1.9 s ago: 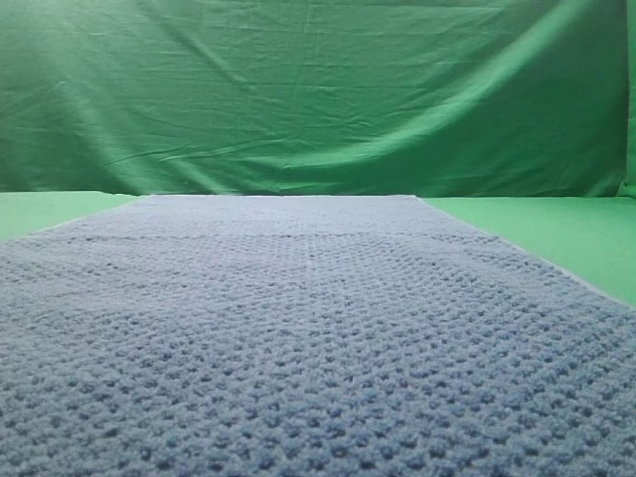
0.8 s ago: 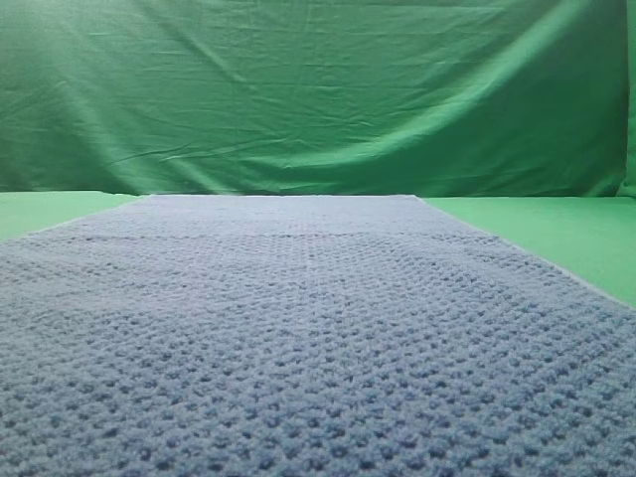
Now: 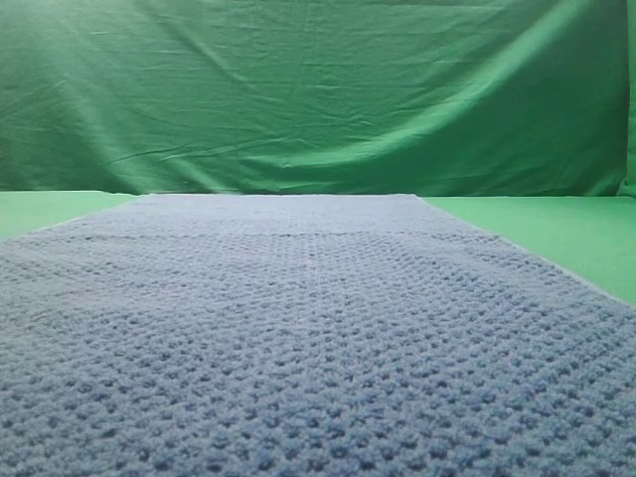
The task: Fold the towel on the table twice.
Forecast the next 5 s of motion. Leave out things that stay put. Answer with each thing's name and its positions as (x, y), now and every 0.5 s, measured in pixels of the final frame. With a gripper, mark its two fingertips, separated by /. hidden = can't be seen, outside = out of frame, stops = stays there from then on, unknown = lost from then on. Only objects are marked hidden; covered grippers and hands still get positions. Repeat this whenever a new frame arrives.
blue knitted towel: (316, 336) (316, 336) (316, 336) (316, 336) (316, 336) (316, 336) (316, 336) (316, 336) (316, 336) (316, 331) (317, 322)
left gripper: outside outside outside outside outside outside outside (0, 188)/(71, 183) (0, 222)/(76, 217) (16, 223)/(78, 219) (46, 194)/(77, 192)
right gripper: outside outside outside outside outside outside outside (433, 227)/(521, 232) (430, 233)/(509, 236) (432, 217)/(492, 219) (438, 182)/(468, 182)

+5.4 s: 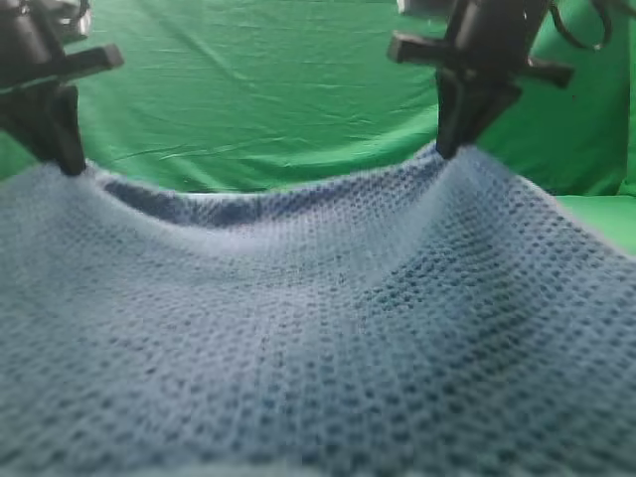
blue knitted towel: (317, 315) (257, 110) (282, 107) (297, 109) (299, 109) (309, 113) (317, 131) (318, 163) (318, 191) (317, 203) (314, 208)
left gripper: (68, 173)/(77, 173) outside outside outside outside outside outside outside (84, 133)/(95, 131) (106, 141)/(116, 139) (120, 160)/(130, 158)
right gripper: (443, 156)/(451, 156) outside outside outside outside outside outside outside (517, 115)/(527, 117) (502, 124)/(511, 126) (487, 138)/(496, 139)

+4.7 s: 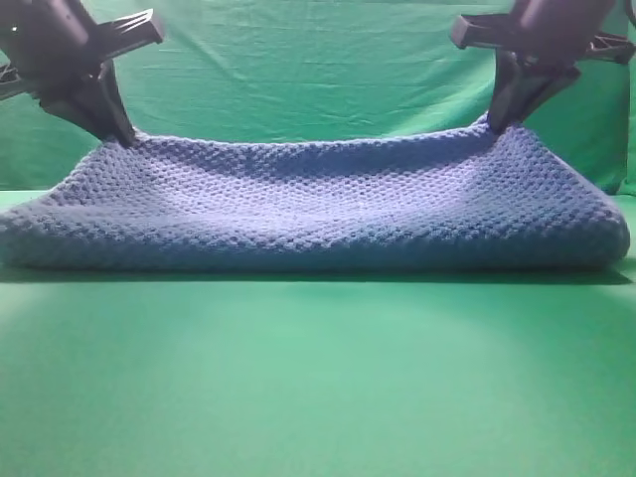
blue knitted towel: (316, 204) (313, 213) (310, 231) stops
left gripper: (122, 146)/(131, 144) (118, 169)/(131, 166) (84, 160)/(166, 135) outside outside outside outside outside outside outside outside
right gripper: (492, 130)/(500, 132) (482, 141)/(495, 142) (452, 102)/(539, 106) outside outside outside outside outside outside outside outside

